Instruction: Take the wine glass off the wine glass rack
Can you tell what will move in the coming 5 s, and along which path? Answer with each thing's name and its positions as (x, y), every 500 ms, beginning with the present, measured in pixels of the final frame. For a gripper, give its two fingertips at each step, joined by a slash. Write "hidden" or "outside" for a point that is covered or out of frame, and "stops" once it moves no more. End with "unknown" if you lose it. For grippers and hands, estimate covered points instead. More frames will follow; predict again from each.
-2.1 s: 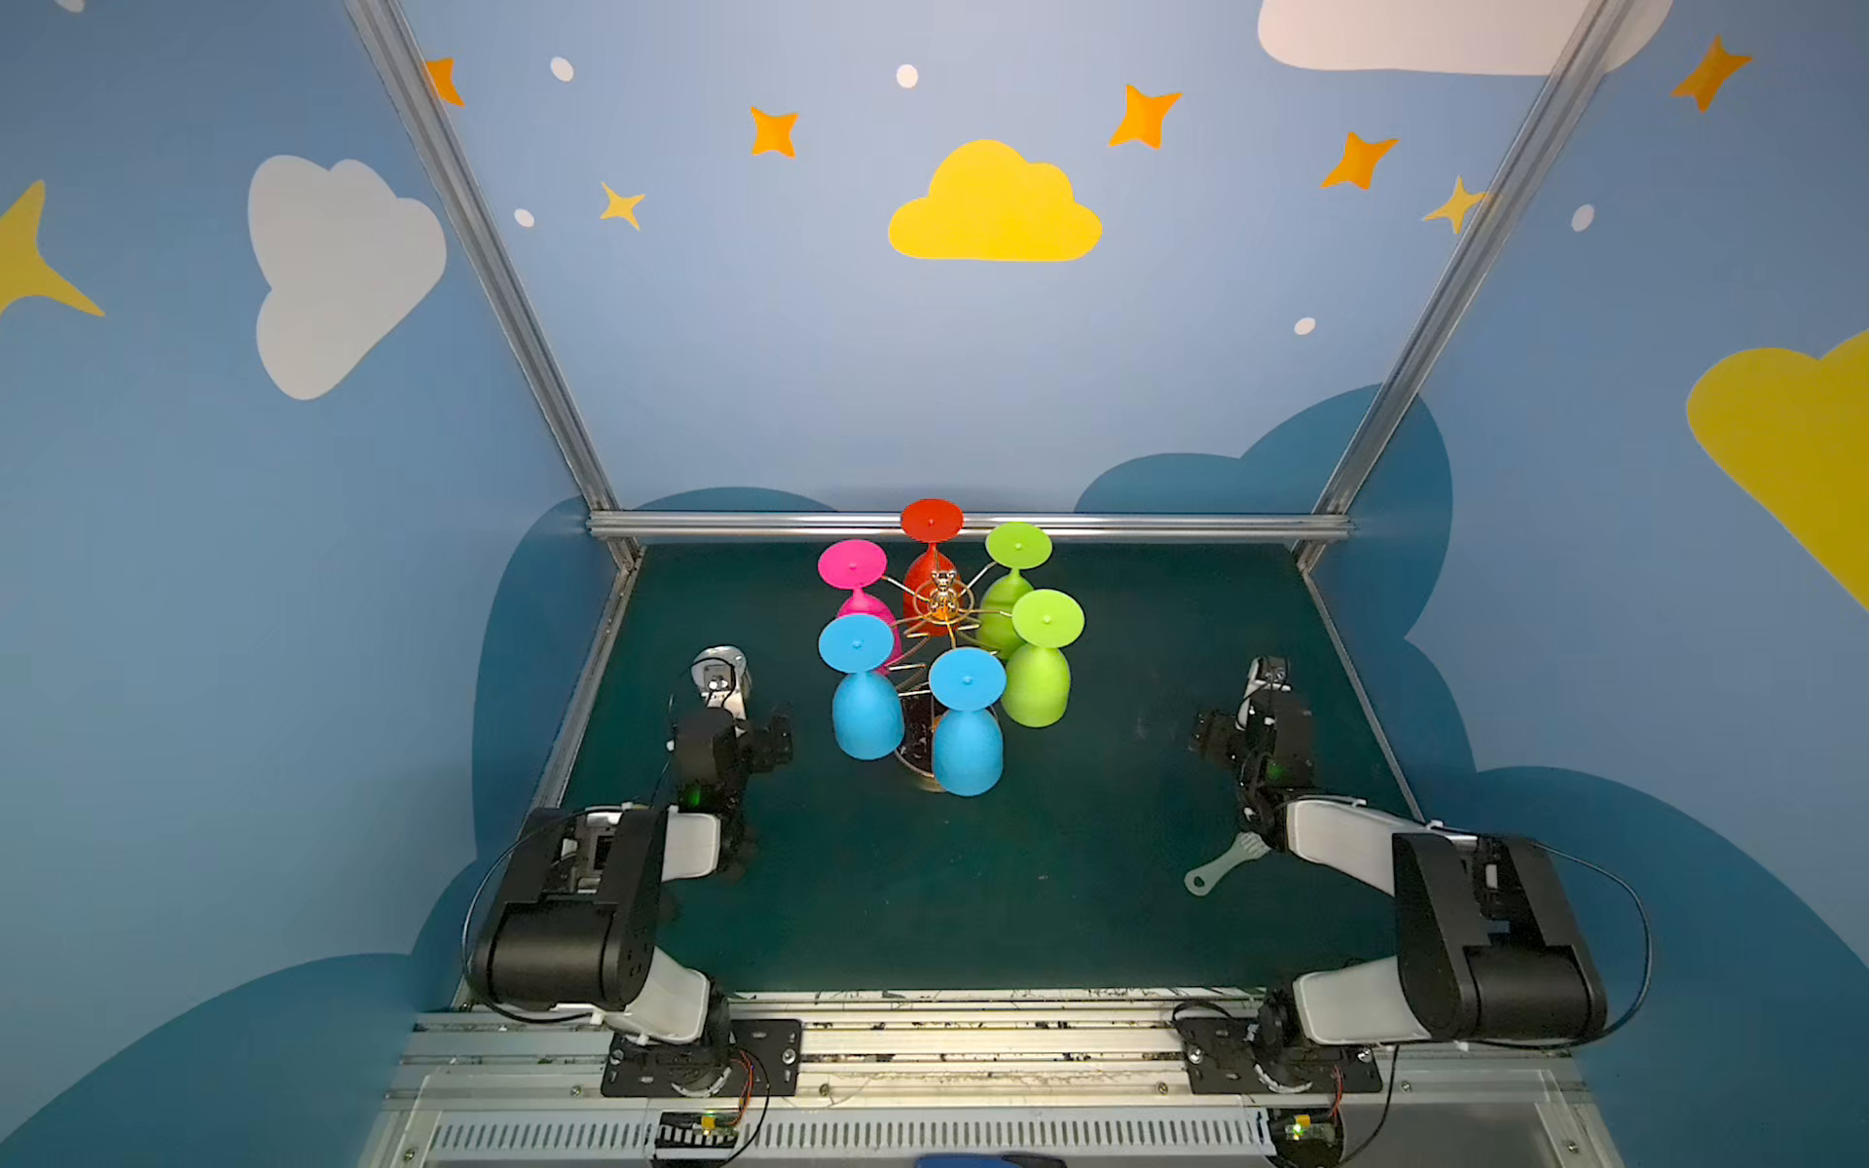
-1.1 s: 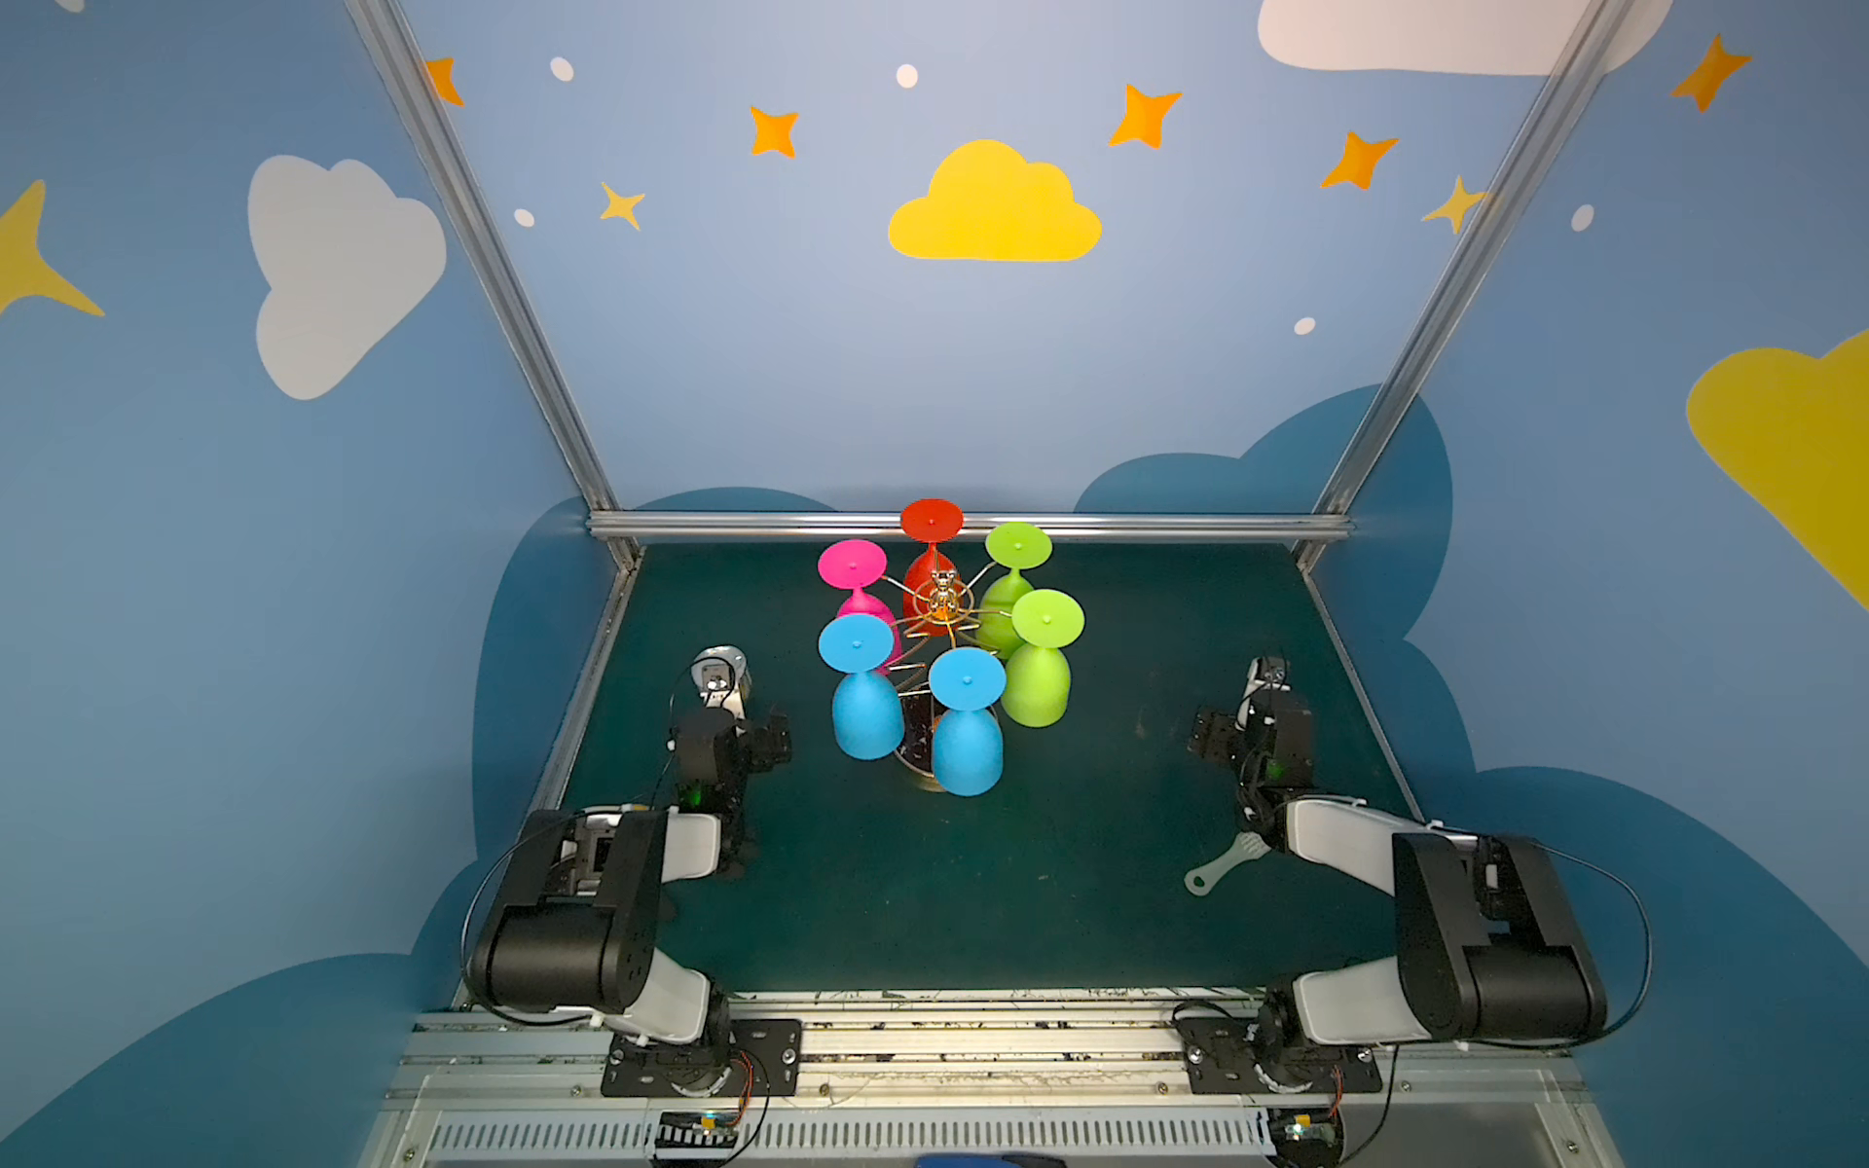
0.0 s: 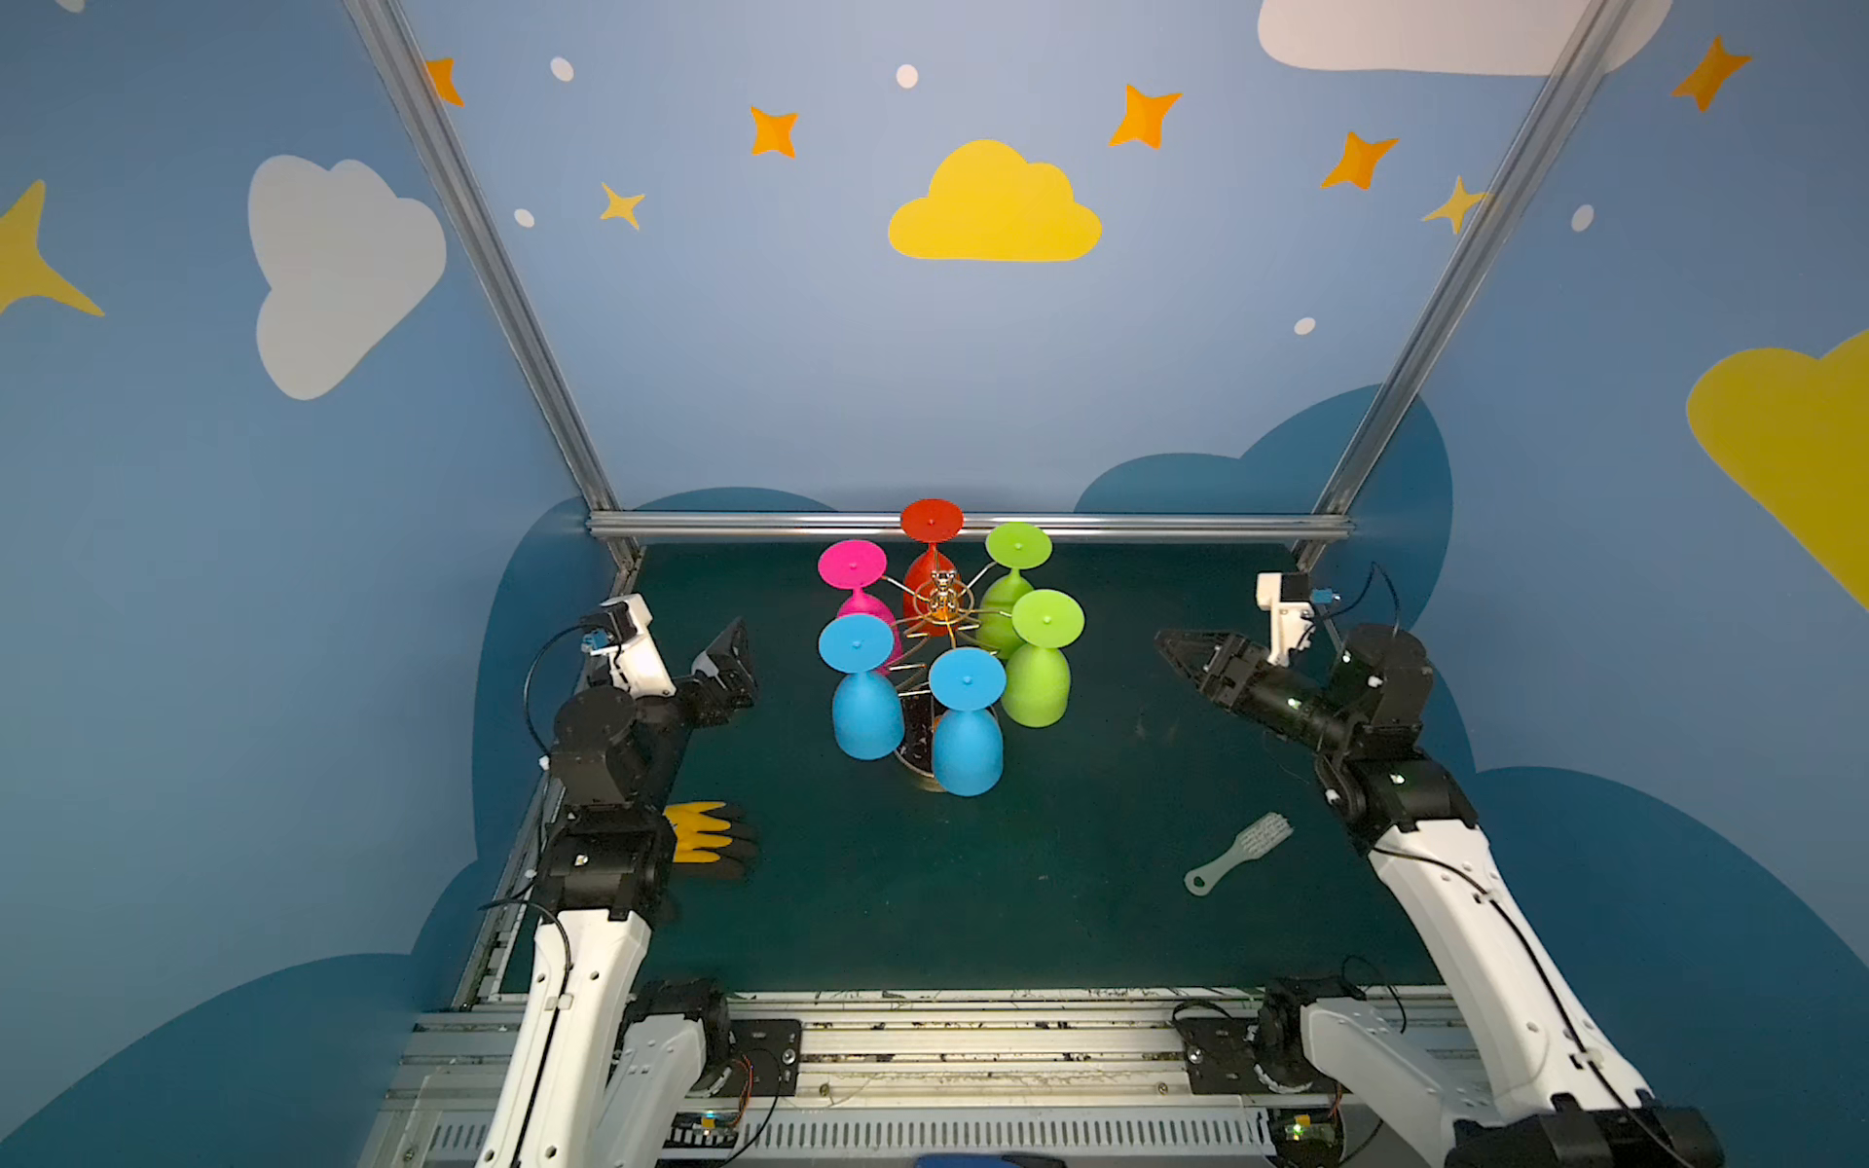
green wine glass: (1040, 663) (1040, 663) (1040, 663) (1046, 645) (1037, 637) (1028, 621) (1016, 616) (1013, 630) (1013, 648) (1066, 656) (1160, 639)
robot's left gripper: (659, 638)/(738, 623) (663, 646)/(738, 630) (660, 647)/(735, 630) (659, 649)/(734, 630) (657, 649)/(732, 632) (657, 650)/(732, 632) (658, 652)/(732, 634) (657, 652)/(732, 635) (658, 652)/(733, 635) (659, 655)/(734, 638) (776, 589)/(810, 601)
robot's right gripper: (1158, 636)/(1175, 648) (1095, 626)/(1106, 639) (1061, 607)/(1066, 615) (1063, 604)/(1063, 605) (1063, 595)/(1063, 595) (1044, 581)/(1044, 581) (1025, 577)/(1025, 577) (1013, 594)/(1013, 594) (1017, 609)/(1017, 610) (1070, 621)/(1070, 621) (1181, 624)/(1181, 624)

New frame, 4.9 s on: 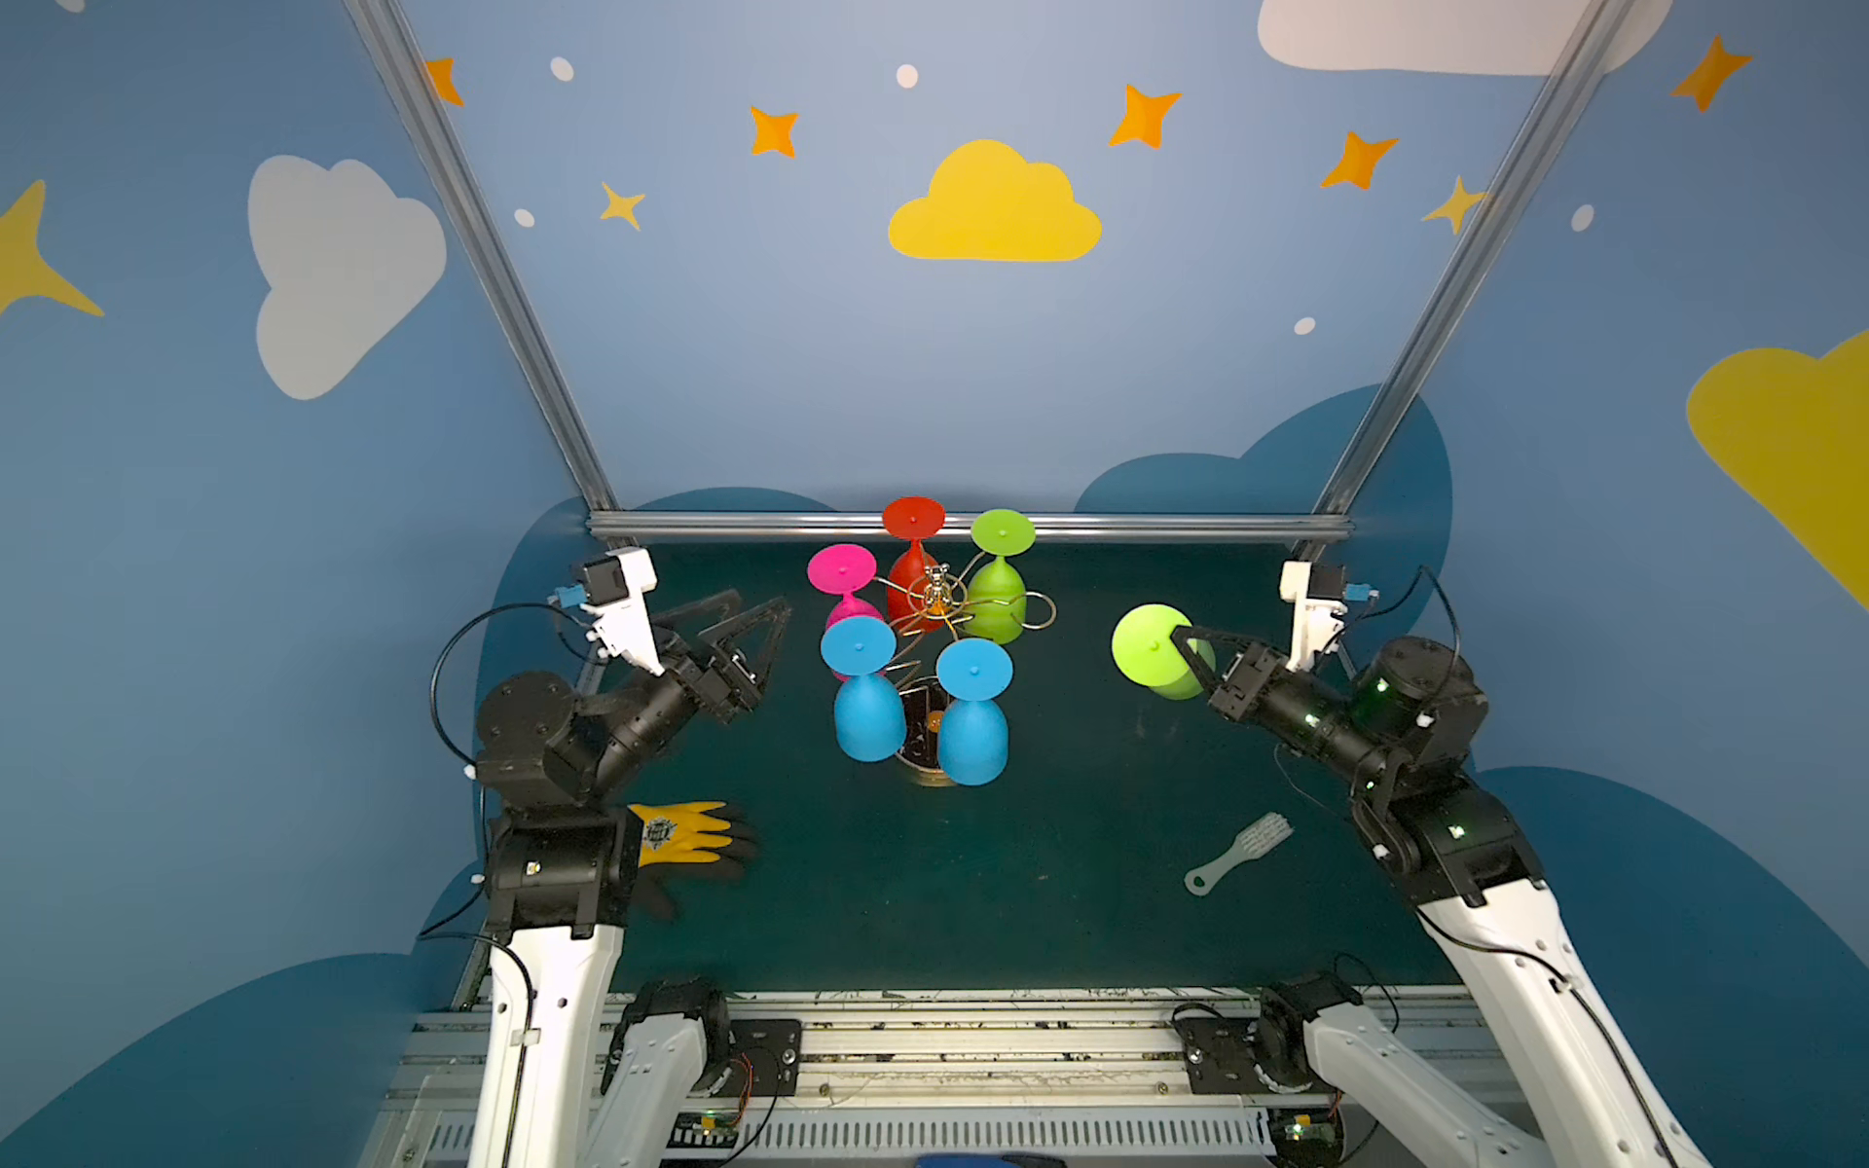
green wine glass: (1162, 651) (1151, 590) (1110, 575) (1069, 561) (1028, 546) (1040, 544) (1047, 552) (1055, 555) stops
robot's left gripper: (739, 594)/(784, 603) (940, 591)/(958, 610) (1045, 591)/(1058, 615) (1074, 614)/(1074, 615) (1031, 549)/(1031, 549) (1030, 529)/(1030, 529) (1034, 541)/(1034, 541) (1041, 545)/(1041, 545) (1044, 547)/(1044, 547) (1041, 547)/(1041, 547) (1030, 547)/(1028, 526)
robot's right gripper: (1175, 630)/(1175, 631) (1165, 580)/(1165, 580) (1117, 594)/(1117, 593) (1095, 589)/(1095, 589) (1145, 643)/(1194, 592) (1091, 642)/(1149, 575) (1053, 612)/(1106, 537) (1022, 604)/(1067, 533) (1026, 600)/(1075, 527) (1025, 599)/(1072, 532) (1031, 604)/(1071, 554)

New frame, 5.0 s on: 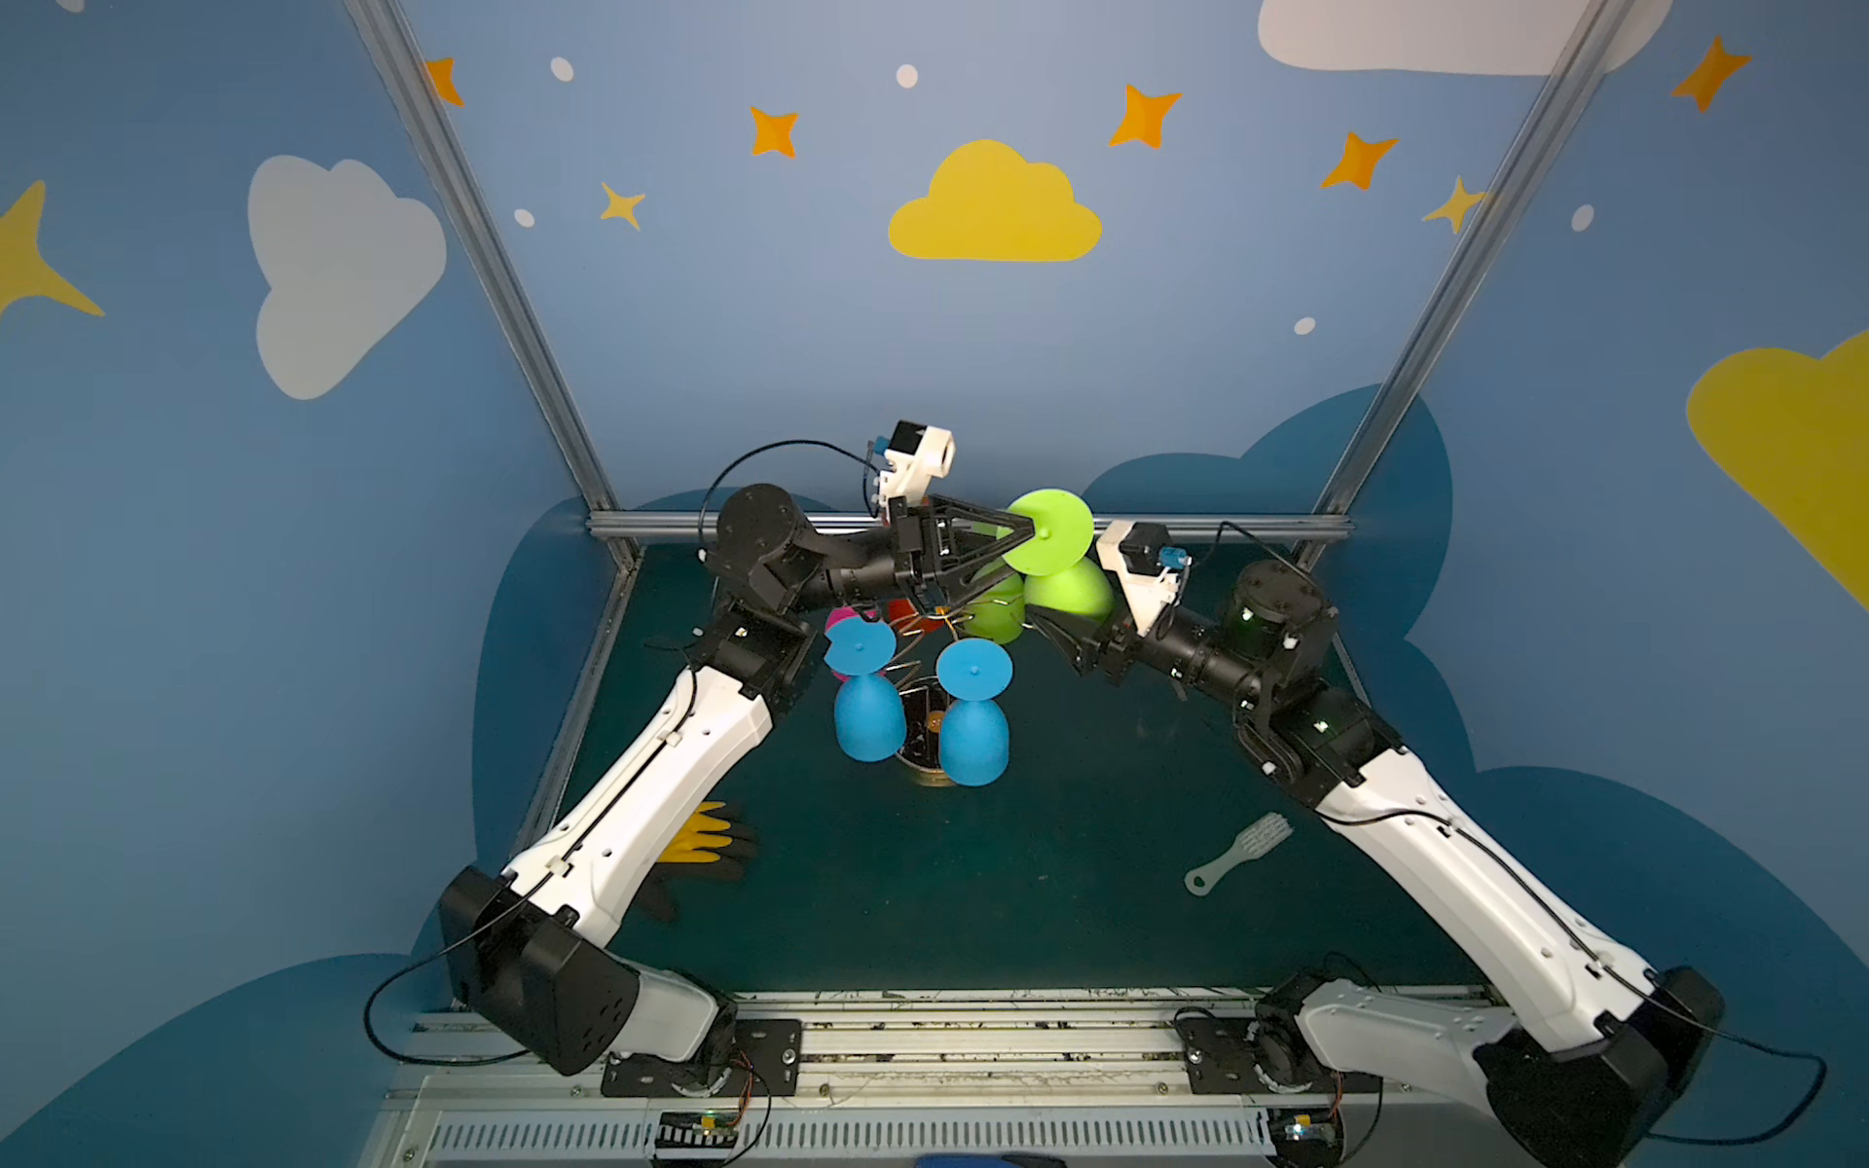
green wine glass: (1060, 564) (1151, 599) (1128, 619) (1108, 633) (1097, 645) (1095, 647) (1093, 620) (1077, 626) (1073, 632) (1134, 634) (1192, 648)
robot's left gripper: (1030, 547)/(1028, 526) (977, 517)/(1011, 535) (1013, 529)/(1050, 587) (1031, 535)/(1059, 588) (1044, 554)/(1058, 585) (1040, 576)/(1041, 576) (984, 562)/(984, 562) (975, 578)/(975, 578) (978, 585)/(978, 585) (944, 568)/(991, 604) (739, 552)/(831, 576)
robot's right gripper: (1031, 604)/(1071, 554) (1111, 625)/(1162, 591) (1098, 657)/(1145, 629) (1076, 661)/(1120, 634) (1064, 673)/(1106, 645) (1068, 677)/(1113, 648) (1136, 654)/(1185, 610) (1171, 670)/(1214, 637) (1123, 645)/(1139, 632) (1135, 634)/(1135, 634) (1252, 658)/(1253, 657)

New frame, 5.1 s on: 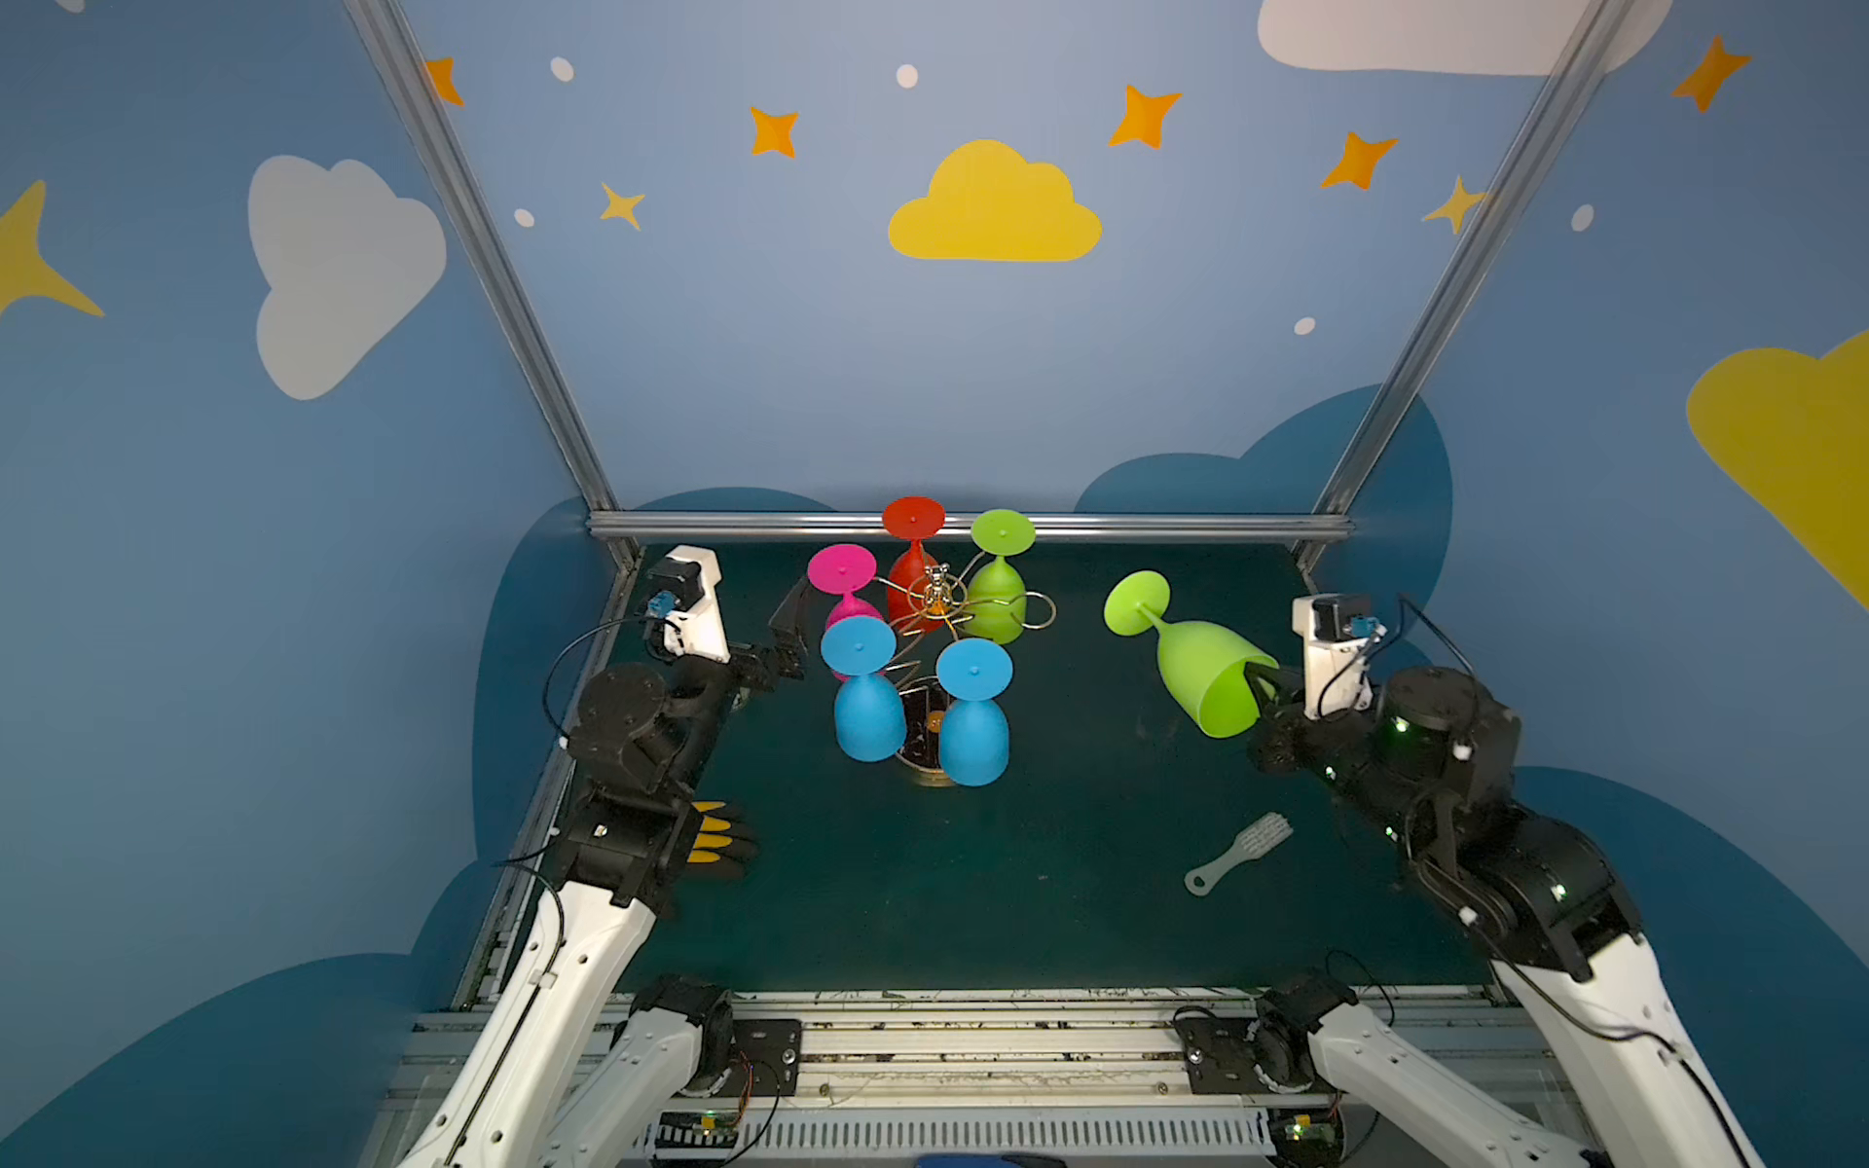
green wine glass: (1197, 660) (1144, 640) (1100, 612) (1091, 625) stops
blue wine glass: (972, 715) (972, 715) (972, 715) (972, 715) (972, 715) (972, 715) (972, 715) (972, 715) (972, 715) (978, 698) (984, 673)
robot's left gripper: (713, 566)/(804, 580) (690, 612)/(777, 619) (666, 614)/(756, 615) (661, 615)/(750, 614) stops
robot's right gripper: (1248, 665)/(1248, 665) (1183, 623)/(1183, 623) (1132, 597)/(1133, 597) (1120, 617)/(1120, 617) (1102, 617)/(1122, 610) (1117, 563)/(1141, 563) (1143, 653)/(1168, 653) (1056, 671)/(1076, 669) (1004, 662)/(1024, 659) (988, 665)/(999, 665) (993, 653)/(993, 653)

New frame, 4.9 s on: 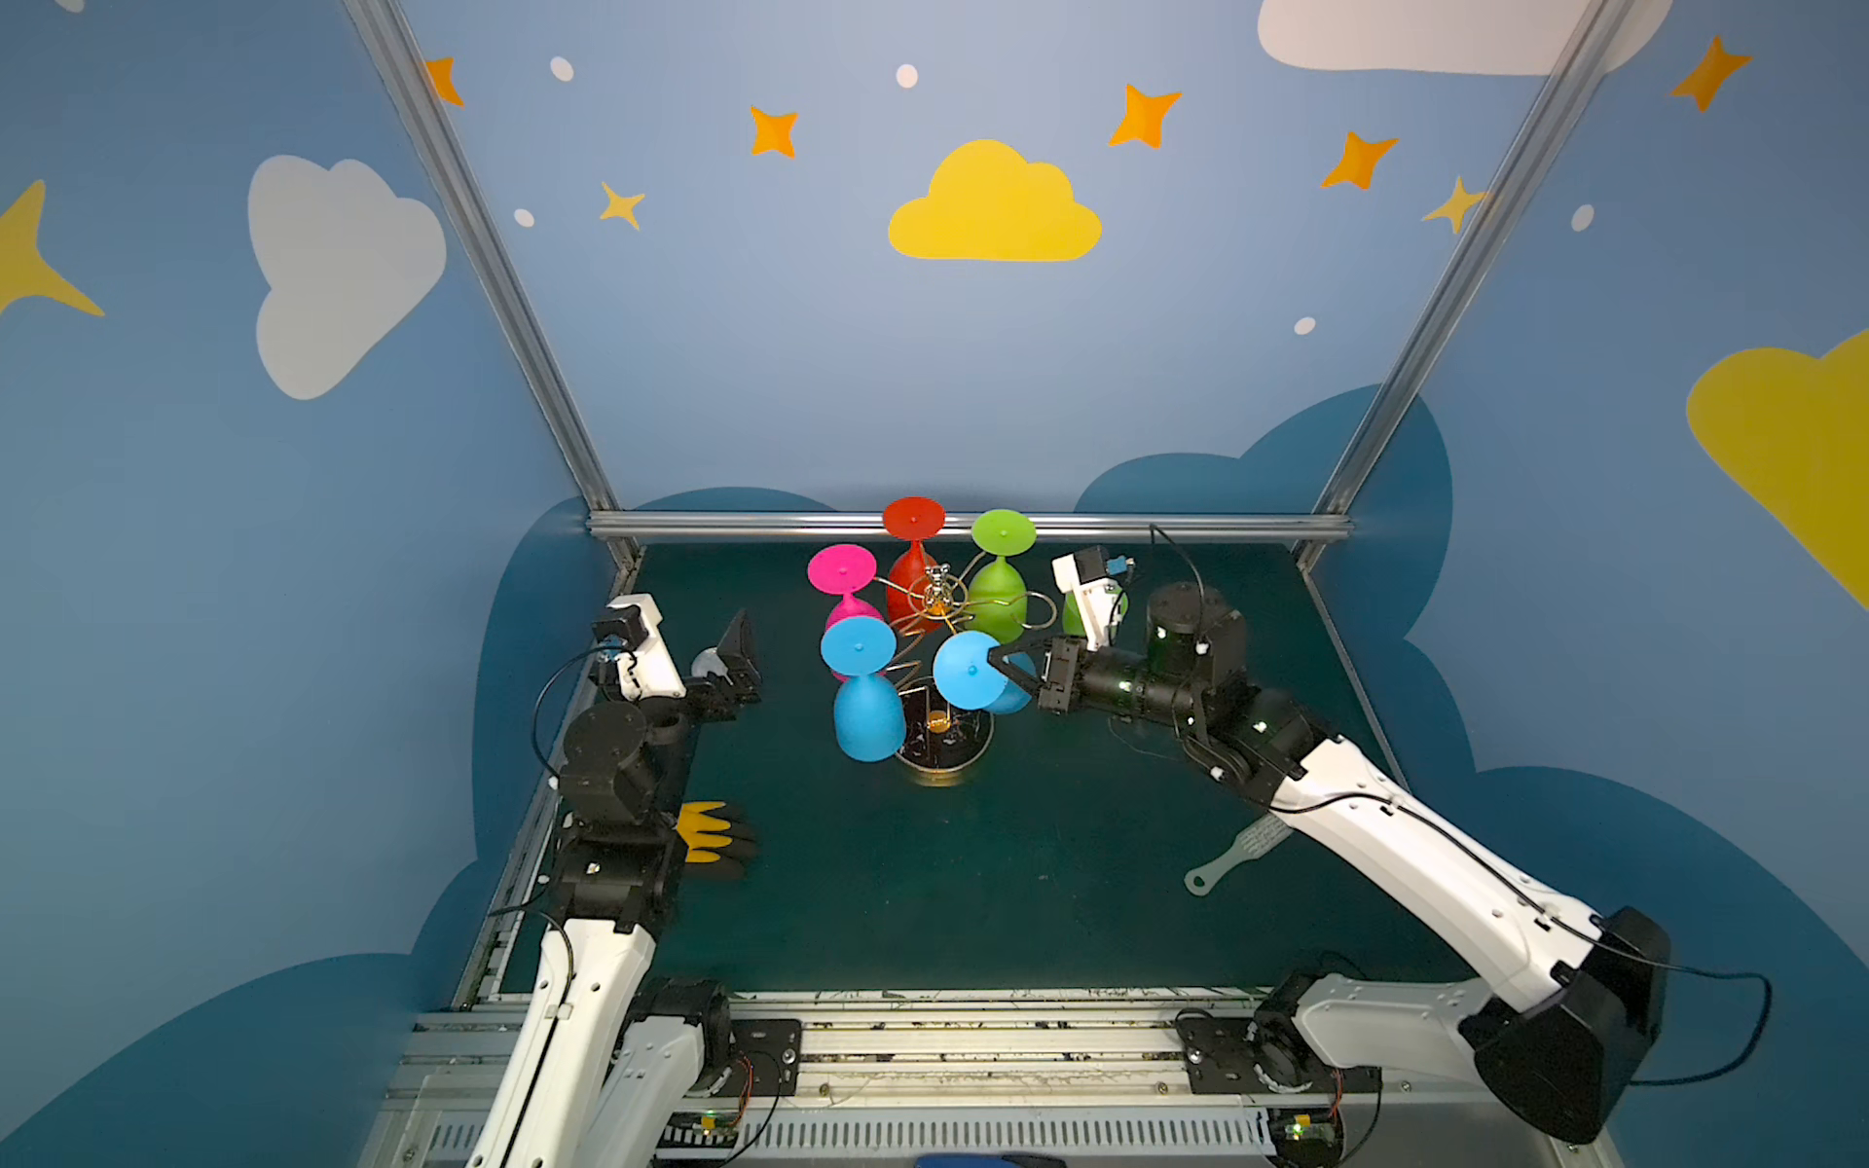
blue wine glass: (984, 675) (980, 665) (974, 663) (972, 653) (971, 642) (964, 641) (965, 651) (992, 670) (1060, 667) (1128, 663) (1098, 587)
robot's left gripper: (655, 622)/(741, 613) (653, 622)/(740, 613) (653, 622)/(740, 613) (653, 622)/(740, 613) (654, 623)/(740, 613) (654, 623)/(740, 613) (653, 623)/(740, 613) (653, 623)/(739, 613) (643, 624)/(732, 615) (753, 578)/(808, 609) (933, 610)/(945, 645)
robot's right gripper: (993, 652)/(994, 652) (992, 642)/(992, 642) (985, 640)/(986, 640) (974, 630)/(974, 630) (985, 607)/(985, 607) (980, 603)/(980, 603) (977, 620)/(977, 620) (977, 658)/(977, 658) (1036, 700)/(1036, 700) (1133, 670)/(1133, 670) (1110, 602)/(1110, 602)

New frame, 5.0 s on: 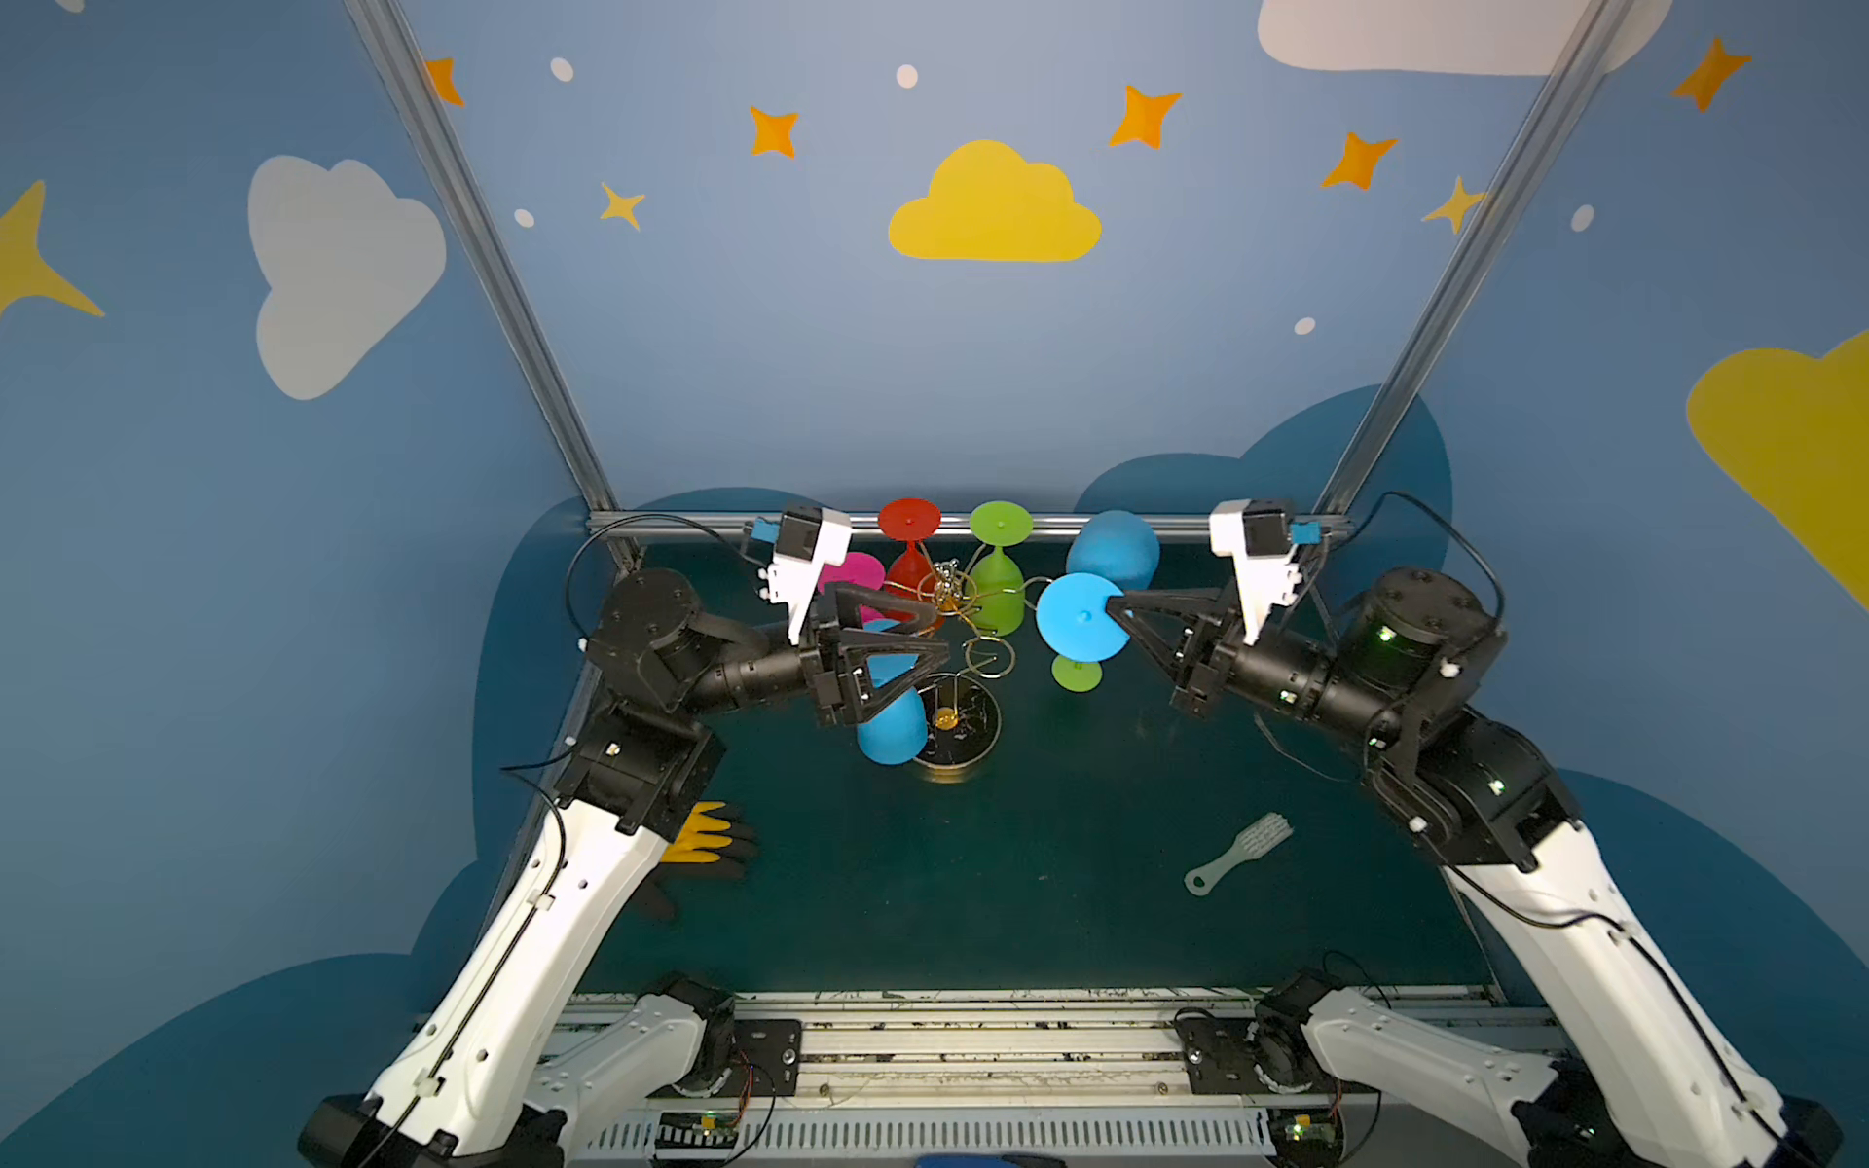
blue wine glass: (1098, 587) (1041, 603) (1019, 617) (1010, 618) (997, 602) (1001, 607) (1004, 609) (1004, 600) (1010, 596) (1076, 615) (1105, 654)
robot's left gripper: (933, 610)/(945, 645) (995, 623)/(1007, 656) (1007, 633)/(1012, 648) (1009, 625)/(1009, 626) (990, 596)/(990, 596) (993, 591)/(993, 591) (998, 594)/(998, 594) (1000, 582)/(1000, 582) (1002, 578)/(1002, 577) (971, 576)/(986, 587) (971, 584)/(1006, 630)
robot's right gripper: (1110, 602)/(1110, 602) (1062, 614)/(1062, 614) (1042, 631)/(1042, 631) (1059, 651)/(1076, 618) (1077, 693)/(1125, 629) (1012, 674)/(1056, 600) (975, 641)/(1018, 571) (970, 625)/(1016, 556) (970, 618)/(1010, 556) (1029, 650)/(1070, 598) (1074, 701)/(1115, 658)

